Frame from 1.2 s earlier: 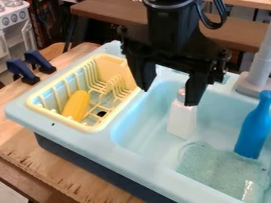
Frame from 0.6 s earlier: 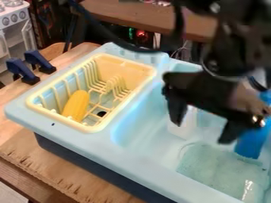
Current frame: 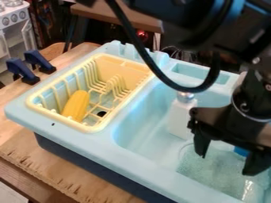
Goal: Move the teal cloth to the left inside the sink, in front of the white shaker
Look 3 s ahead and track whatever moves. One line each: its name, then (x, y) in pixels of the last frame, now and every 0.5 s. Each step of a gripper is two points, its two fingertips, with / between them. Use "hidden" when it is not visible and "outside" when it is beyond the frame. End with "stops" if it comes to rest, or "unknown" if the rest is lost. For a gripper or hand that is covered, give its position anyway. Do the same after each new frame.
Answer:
teal cloth: (222, 174) (221, 174) (214, 174) (207, 173) (186, 164) (176, 159) (176, 159)
black robot gripper: (202, 157)/(247, 175) (201, 172)/(244, 188) (191, 178)/(235, 195) (181, 184)/(225, 201) (158, 172)/(201, 188) (148, 159)/(189, 173) (161, 120)/(205, 132)

